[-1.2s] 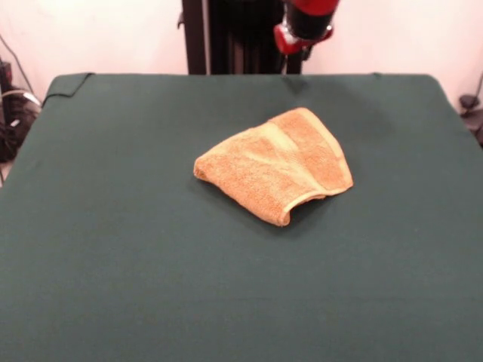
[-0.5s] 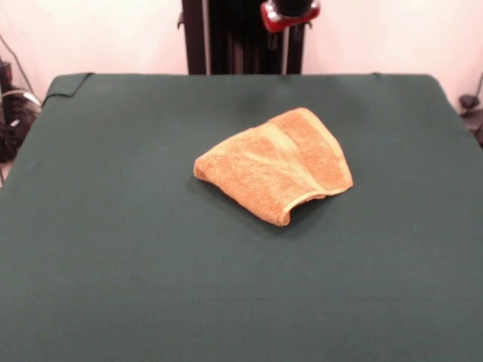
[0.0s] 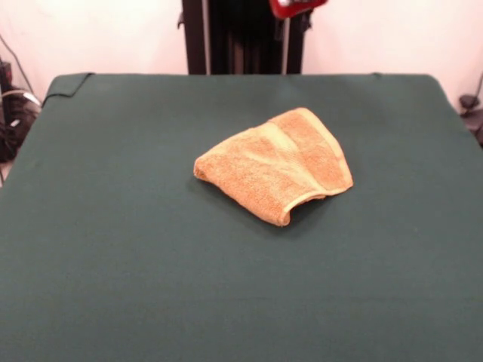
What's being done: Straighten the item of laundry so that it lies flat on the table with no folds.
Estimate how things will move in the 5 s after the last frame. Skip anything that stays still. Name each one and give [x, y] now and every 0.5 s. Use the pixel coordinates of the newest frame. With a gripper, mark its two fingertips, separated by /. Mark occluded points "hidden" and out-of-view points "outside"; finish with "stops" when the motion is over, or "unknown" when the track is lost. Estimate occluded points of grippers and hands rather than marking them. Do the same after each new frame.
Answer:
red robot gripper with black fingers: [278, 39]/[304, 30] [297, 47]/[322, 37] [312, 62]/[338, 52] [325, 87]/[350, 77] [336, 118]/[361, 108] [340, 137]/[365, 126] [340, 137]/[365, 125] [328, 130]/[352, 119] [297, 117]/[325, 107] [283, 115]/[313, 105] [275, 116]/[306, 107]

